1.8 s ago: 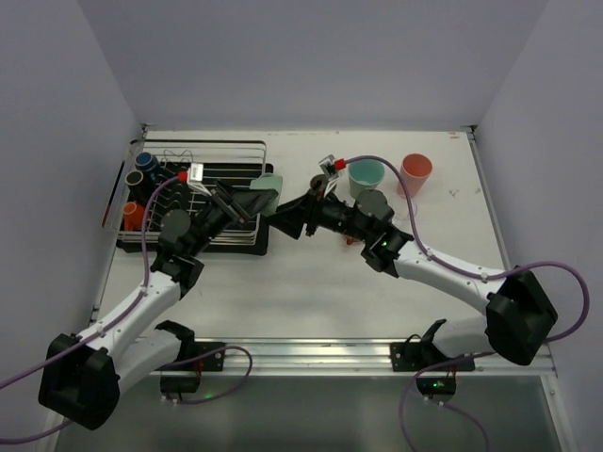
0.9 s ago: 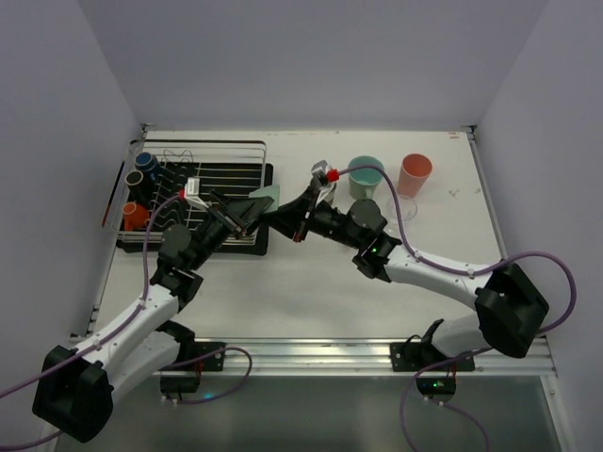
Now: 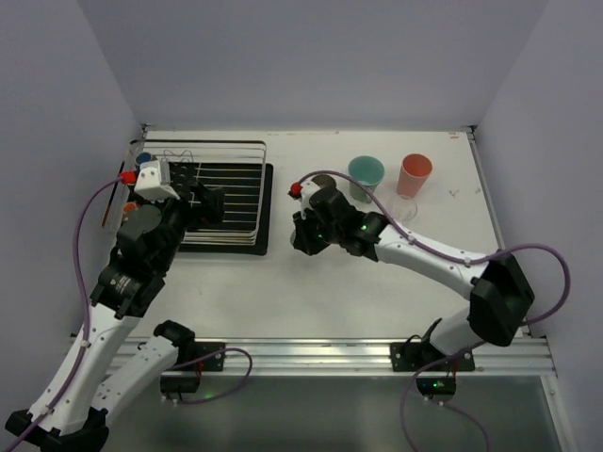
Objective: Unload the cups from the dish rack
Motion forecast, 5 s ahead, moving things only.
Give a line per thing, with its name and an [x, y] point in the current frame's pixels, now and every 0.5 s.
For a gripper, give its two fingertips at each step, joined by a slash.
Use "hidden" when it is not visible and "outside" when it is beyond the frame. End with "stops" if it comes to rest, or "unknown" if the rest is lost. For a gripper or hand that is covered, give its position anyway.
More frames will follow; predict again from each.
black mug with brown interior: hidden hidden [139, 185] hidden hidden hidden hidden hidden hidden hidden [229, 191]
robot's left gripper: [188, 194]/[223, 189] [170, 216]/[207, 209] [178, 211]/[214, 204] [159, 197]/[193, 183] [131, 196]/[157, 177] [125, 188]/[149, 170] [128, 187]/[147, 173] [130, 185]/[145, 174] [124, 175]/[139, 163] [153, 188]/[166, 176] [211, 194]/[218, 191]
robot's right gripper: [296, 245]/[297, 244] [302, 242]/[303, 241] [299, 241]/[310, 233] [293, 232]/[313, 220] [303, 240]/[322, 229] [300, 237]/[319, 227] [299, 238]/[318, 228] [299, 237]/[317, 227] [293, 240]/[310, 231] [283, 233]/[297, 224] [265, 223]/[274, 215]

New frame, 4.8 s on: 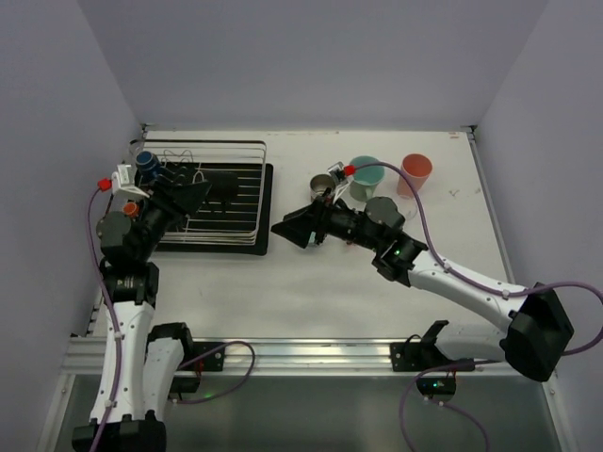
black mug with brown interior: [221, 186] [234, 195] [241, 201] [304, 212] [374, 237] [391, 259] [390, 252] stops
robot's left gripper: [199, 188]/[208, 183] [219, 201]/[224, 201] [227, 208]/[230, 208] [220, 196]/[234, 199] [200, 203]/[227, 208] [203, 209]/[231, 213] [188, 213]/[219, 209] [152, 172]/[183, 155] [133, 179]/[159, 162] [133, 170]/[157, 154] [137, 165]/[155, 154]
robot's right gripper: [273, 227]/[283, 218] [254, 217]/[259, 212] [246, 206]/[246, 206] [278, 208]/[279, 208] [378, 242]/[379, 242] [383, 252]/[385, 252] [376, 247]/[389, 248] [370, 226]/[389, 226] [354, 241]/[369, 238] [348, 243]/[363, 239] [347, 243]/[361, 239]

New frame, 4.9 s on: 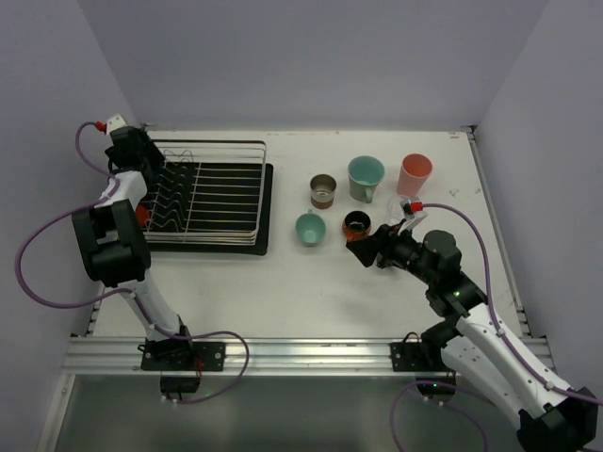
dark blue mug: hidden hidden hidden hidden [223, 163] [235, 178] [240, 184] [265, 203] [304, 232] [351, 266] [356, 267]
robot's left gripper: [137, 165]/[155, 154] [134, 165]/[152, 152] [132, 164]/[149, 150] [156, 156]/[171, 143] [207, 163]/[219, 157] [218, 178]/[227, 176] [224, 184]/[232, 182] [229, 188]/[236, 188] [178, 180]/[208, 178] [166, 214]/[199, 207] [163, 221]/[196, 211]
robot's right gripper: [347, 243]/[361, 239] [341, 246]/[353, 241] [327, 243]/[338, 238] [301, 222]/[312, 218] [268, 194]/[280, 190] [255, 190]/[259, 186] [247, 188]/[247, 185] [251, 197]/[250, 197] [302, 236]/[303, 235] [349, 271]/[351, 271] [347, 268]/[350, 267]

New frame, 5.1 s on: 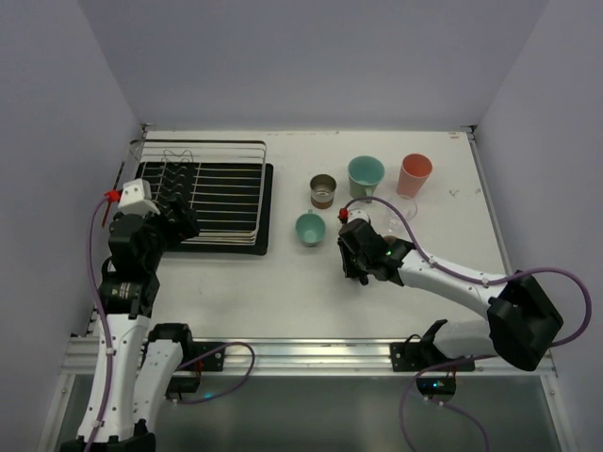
small orange cup: hidden hidden hidden hidden hidden hidden [139, 213] [142, 207] [140, 194] [144, 188] [197, 187]
robot's left gripper: [162, 221]/[195, 211] [151, 212]/[183, 197] [128, 208]/[154, 188] [126, 208]/[147, 189] [123, 214]/[143, 195] [123, 218]/[140, 199] [126, 210]/[136, 198] [128, 204]/[139, 192] [123, 190]/[134, 177] [127, 186]/[138, 174] [186, 166]/[195, 158]
robot's right gripper: [344, 268]/[350, 266] [331, 260]/[355, 254] [328, 262]/[348, 253] [324, 267]/[342, 256] [323, 267]/[341, 257] [323, 267]/[341, 257] [322, 268]/[339, 258] [322, 268]/[339, 258] [313, 263]/[329, 253] [299, 254]/[315, 245] [274, 235]/[287, 226]

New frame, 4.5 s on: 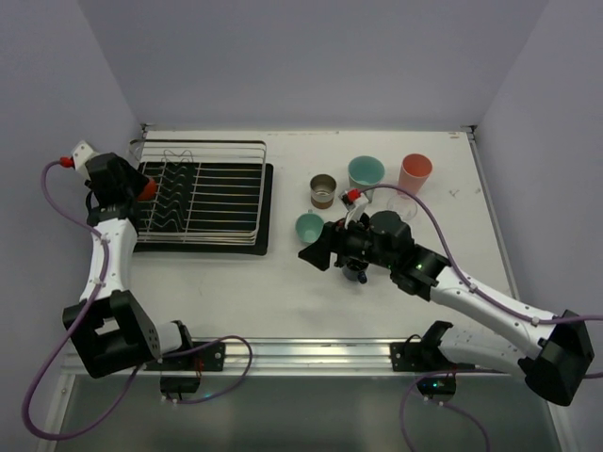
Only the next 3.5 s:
small orange cup: [144, 188] [197, 187] [239, 192] [255, 208] [275, 230] [308, 276] [320, 292] [319, 290]
robot's left gripper: [127, 186]/[138, 174] [186, 166]/[195, 158] [229, 181]/[234, 178] [245, 194]/[248, 193] [232, 187]/[247, 187] [190, 209]/[222, 210] [187, 216]/[220, 216] [184, 216]/[217, 215]
robot's right gripper: [299, 254]/[315, 245] [274, 235]/[287, 226] [256, 220]/[267, 212] [249, 211]/[253, 208] [265, 235]/[266, 234] [305, 294]/[307, 293] [308, 298]/[312, 295] [292, 294]/[319, 275]

